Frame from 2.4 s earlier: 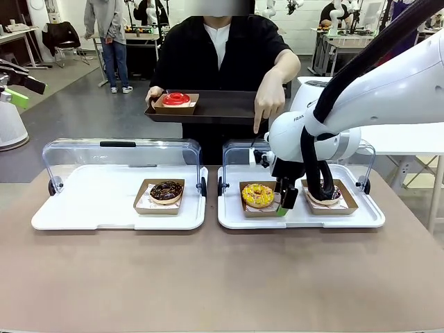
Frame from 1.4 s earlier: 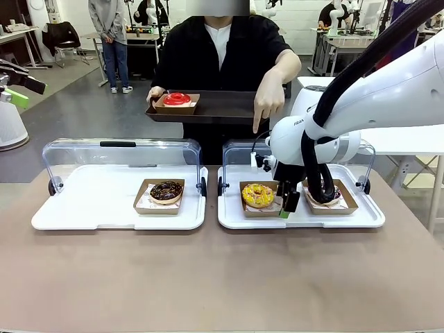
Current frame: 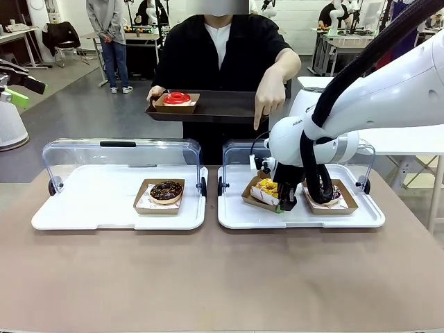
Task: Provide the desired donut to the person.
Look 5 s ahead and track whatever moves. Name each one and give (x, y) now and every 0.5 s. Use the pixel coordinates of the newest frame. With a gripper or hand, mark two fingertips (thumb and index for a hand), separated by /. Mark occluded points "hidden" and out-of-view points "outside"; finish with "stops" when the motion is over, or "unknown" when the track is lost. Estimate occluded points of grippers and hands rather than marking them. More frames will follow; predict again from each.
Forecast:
yellow donut in paper box: (264, 192) (264, 191) (267, 188) (260, 162) (250, 130) (246, 104) (246, 97) (246, 99) (246, 99) (246, 99) (241, 106)
red donut in paper box: (177, 103) (177, 103) (175, 103) (173, 105) (172, 108) (172, 119) (172, 126) (172, 126) (173, 123) stops
dark serving tray: (212, 106) (212, 106) (209, 107) (208, 109) (208, 111) (210, 122) (211, 129) stops
hand on the left: (160, 93)/(149, 103) (160, 93)/(149, 103) (158, 94)/(147, 103) (155, 95)/(146, 105) (153, 97)/(144, 107) (147, 107)/(142, 119) (145, 113)/(141, 126) (145, 113)/(142, 126) (146, 110)/(142, 123) stops
hand on the right: (264, 112)/(255, 129) (264, 112)/(256, 129) (269, 101)/(268, 114) (271, 99)/(272, 111) (272, 99)/(274, 112) (276, 108)/(278, 124) (280, 113)/(281, 132) (282, 113)/(282, 132) stops
robot's right gripper: (279, 212)/(279, 213) (280, 209)/(281, 210) (290, 204)/(290, 205) (290, 196)/(291, 198) (279, 144)/(280, 145) (274, 112)/(276, 113) (269, 107)/(270, 108) (269, 110)/(269, 111) (269, 110)/(270, 111) (269, 110)/(270, 111) (264, 115)/(265, 116)

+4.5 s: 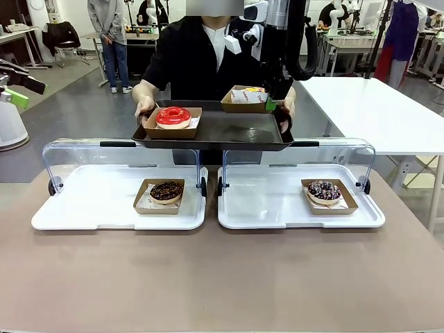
yellow donut in paper box: (246, 99) (241, 106) (247, 121) (249, 126) (249, 126) (247, 126) (246, 126) (244, 126) (252, 121) (265, 112) (278, 104)
red donut in paper box: (173, 122) (173, 121) (173, 122) (172, 123) (171, 123) (169, 123) (167, 124) (166, 124) (177, 120) (196, 112) (215, 105)
dark serving tray: (213, 126) (212, 126) (212, 127) (211, 127) (210, 127) (209, 127) (207, 127) (205, 127) (215, 123) (231, 115) (248, 108)
hand on the left: (146, 109)/(142, 123) (146, 108)/(142, 121) (146, 109)/(142, 122) (145, 110)/(141, 123) (144, 110)/(140, 123) (142, 111)/(138, 123) (140, 111)/(136, 124) (137, 112)/(135, 125) (149, 108)/(147, 122) (170, 103)/(168, 117) (191, 98)/(189, 112)
hand on the right: (283, 110)/(284, 129) (282, 110)/(282, 128) (282, 111)/(282, 130) (282, 111)/(282, 130) (280, 111)/(280, 129) (279, 111)/(279, 129) (277, 111)/(277, 129) (276, 111)/(275, 129) (279, 107)/(280, 122) (284, 100)/(289, 111) (289, 94)/(297, 100)
robot's right gripper: (269, 110)/(270, 111) (264, 115)/(265, 116) (271, 132)/(272, 132) (267, 134)/(277, 140) (263, 128)/(281, 139) (262, 127)/(281, 138) (268, 109)/(285, 122) (303, 65)/(318, 80) (335, 66)/(351, 81) (354, 92)/(372, 107) (352, 94)/(369, 110)

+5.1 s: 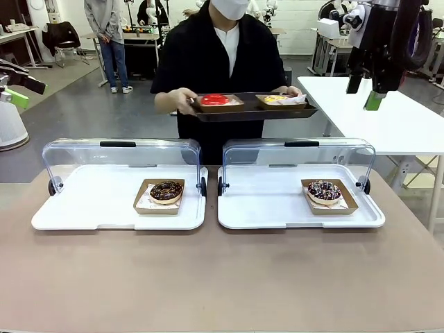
yellow donut in paper box: (281, 102) (314, 89) (330, 85) (352, 96) (368, 106) (370, 107) stops
red donut in paper box: (219, 103) (271, 97) (321, 96) (362, 111) (386, 122) (387, 123) stops
dark serving tray: (251, 107) (293, 97) (322, 94) (357, 106) (375, 117) (376, 117) stops
hand on the left: (196, 96)/(193, 111) (250, 93)/(253, 108) (304, 95)/(308, 109) (358, 110)/(359, 121) (388, 130)/(388, 137) (389, 130)/(390, 138) (390, 130)/(392, 139) stops
hand on the right: (290, 92)/(299, 98) (303, 81)/(316, 85) (311, 77)/(326, 80) (325, 89)/(338, 91) (337, 99)/(350, 101) (338, 100)/(351, 101) (339, 100)/(352, 102) stops
robot's right gripper: (352, 94)/(370, 110) (353, 94)/(370, 110) (353, 94)/(370, 110) (351, 85)/(367, 100) (411, 38)/(427, 44) (438, 64)/outside (427, 68)/outside stops

